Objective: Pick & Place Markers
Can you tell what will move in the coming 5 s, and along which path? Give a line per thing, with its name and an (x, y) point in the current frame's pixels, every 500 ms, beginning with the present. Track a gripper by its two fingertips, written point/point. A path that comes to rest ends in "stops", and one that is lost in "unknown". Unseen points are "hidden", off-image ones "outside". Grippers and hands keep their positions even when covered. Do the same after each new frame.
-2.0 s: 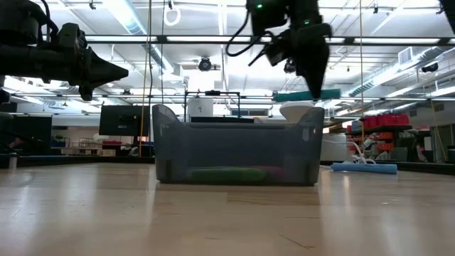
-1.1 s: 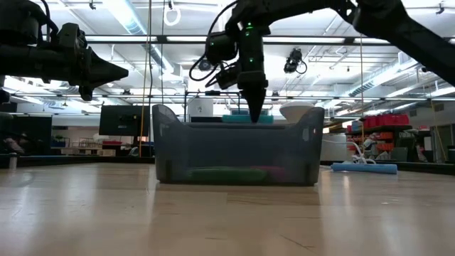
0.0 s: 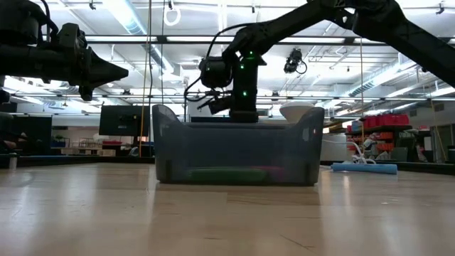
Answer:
robot's right gripper: (241, 149)/(241, 148) (243, 154)/(243, 152) (244, 154)/(242, 150) (239, 133)/(241, 130) (240, 122)/(250, 124) (241, 114)/(252, 116) (282, 107)/(291, 110) (331, 118)/(339, 120) (367, 126)/(373, 127) (371, 147)/(376, 147) (374, 169)/(379, 167)

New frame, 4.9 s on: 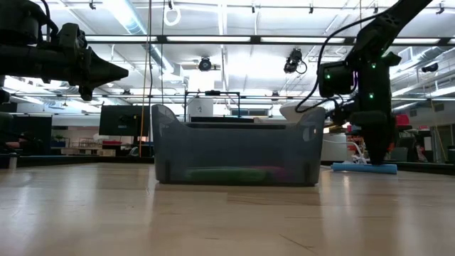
blue marker: (364, 168) (364, 155) (365, 142) (365, 129) (362, 118) (311, 111) (276, 115) (247, 121) (233, 125) hidden hidden
robot's right gripper: (373, 166)/(378, 165) (375, 174)/(378, 174) (376, 163)/(377, 163) (382, 132)/(383, 132) (391, 120)/(390, 121) (325, 111)/(325, 111) (273, 114)/(273, 115) (257, 124)/(257, 124) (244, 133)/(244, 132) (242, 148)/(242, 147) (240, 151)/(240, 150)

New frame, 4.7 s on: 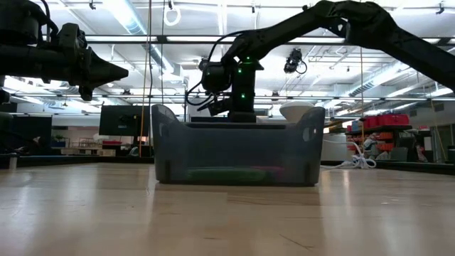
robot's right gripper: (239, 150)/(239, 150) (242, 152)/(242, 150) (237, 137)/(238, 134) (226, 118)/(235, 121) (218, 107)/(227, 112) (238, 87)/(240, 89) (284, 83)/(284, 83) (314, 88)/(314, 88) (333, 106)/(333, 107) (342, 111)/(342, 111) (344, 92)/(345, 92)

